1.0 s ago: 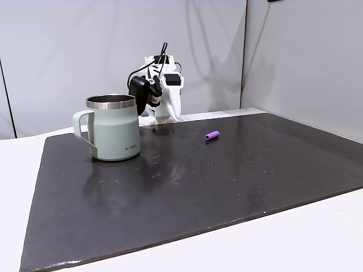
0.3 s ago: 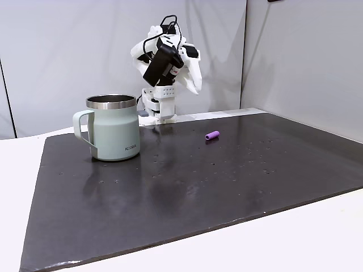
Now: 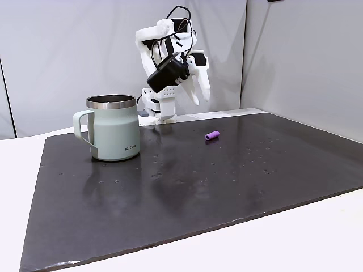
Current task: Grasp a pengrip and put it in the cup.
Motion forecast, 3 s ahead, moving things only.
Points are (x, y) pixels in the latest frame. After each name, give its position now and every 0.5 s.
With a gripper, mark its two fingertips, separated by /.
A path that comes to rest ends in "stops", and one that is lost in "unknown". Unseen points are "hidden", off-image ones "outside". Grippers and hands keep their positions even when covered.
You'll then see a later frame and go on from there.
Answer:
purple pen grip: (212, 135) (212, 135) (212, 135) (207, 127) (197, 115) (162, 87) (128, 59)
white robot gripper: (207, 101)/(197, 105) (223, 123)/(210, 122) (218, 138)/(206, 134) (212, 130)/(204, 126) (199, 117)/(195, 114) (164, 89)/(161, 86) (130, 61)/(128, 58)

